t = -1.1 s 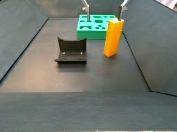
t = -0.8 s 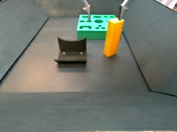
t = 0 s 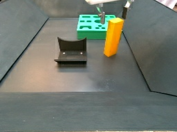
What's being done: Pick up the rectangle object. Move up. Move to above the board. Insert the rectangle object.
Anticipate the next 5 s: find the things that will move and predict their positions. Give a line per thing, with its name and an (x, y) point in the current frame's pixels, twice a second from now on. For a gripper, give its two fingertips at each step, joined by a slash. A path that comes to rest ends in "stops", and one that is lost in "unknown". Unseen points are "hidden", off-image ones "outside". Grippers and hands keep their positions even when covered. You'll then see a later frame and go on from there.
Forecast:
yellow rectangular block: (114, 37) (114, 37) (114, 37) (113, 36) (111, 35) (111, 29) (111, 19) (110, 10) (104, 3) (99, 0) hidden
gripper: (104, 23)/(122, 19) (107, 30)/(123, 24) (111, 28)/(118, 26) (110, 28)/(117, 26) (108, 27)/(115, 25) (109, 18)/(117, 16) (115, 3)/(123, 1) outside outside outside outside

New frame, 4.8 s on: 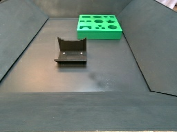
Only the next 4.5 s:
gripper: outside outside outside outside outside outside outside outside (82, 3)/(88, 3) (82, 3)/(88, 3)

